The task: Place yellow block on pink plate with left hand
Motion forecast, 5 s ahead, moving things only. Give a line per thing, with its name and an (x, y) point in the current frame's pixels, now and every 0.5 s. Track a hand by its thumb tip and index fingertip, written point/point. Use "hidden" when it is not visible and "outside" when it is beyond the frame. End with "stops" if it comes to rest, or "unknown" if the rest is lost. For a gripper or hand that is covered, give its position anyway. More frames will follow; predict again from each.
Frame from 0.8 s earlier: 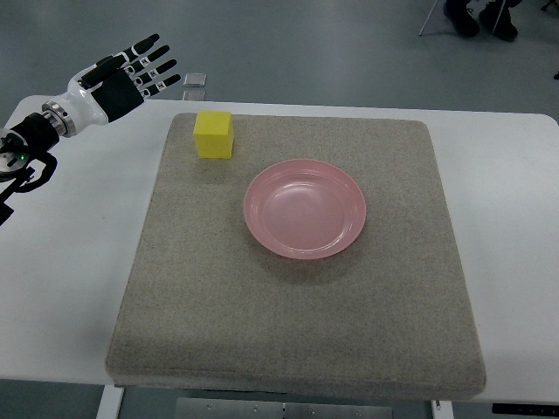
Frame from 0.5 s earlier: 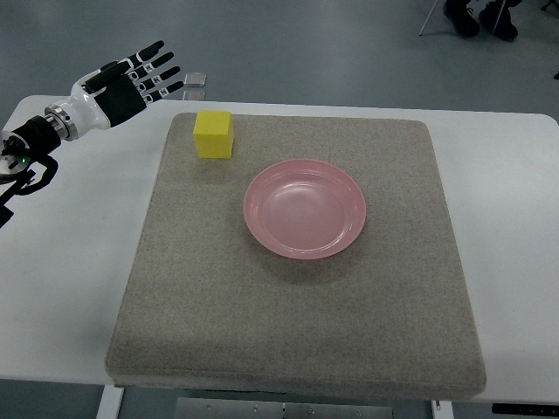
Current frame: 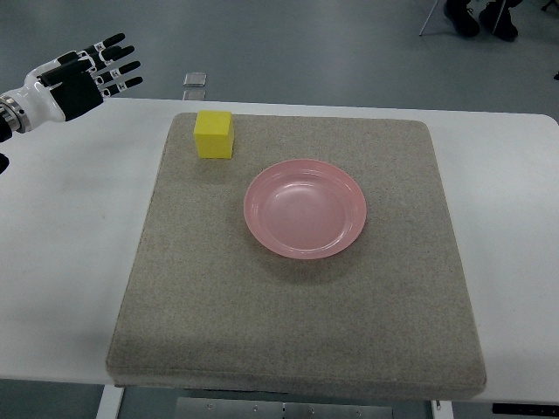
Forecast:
yellow block: (214, 134) (214, 134) (214, 134) (214, 134) (215, 135) (218, 128) (248, 132) (267, 160) (286, 188) (297, 204) (297, 204)
left robot hand: (121, 50)/(124, 35) (141, 91)/(144, 47) (171, 122)/(180, 74) (202, 152)/(216, 101) (206, 153)/(218, 112) (212, 143)/(222, 105) (237, 149)/(257, 106) (249, 174)/(280, 126) (262, 199)/(303, 146) (267, 191)/(304, 131) (250, 113)/(261, 60)

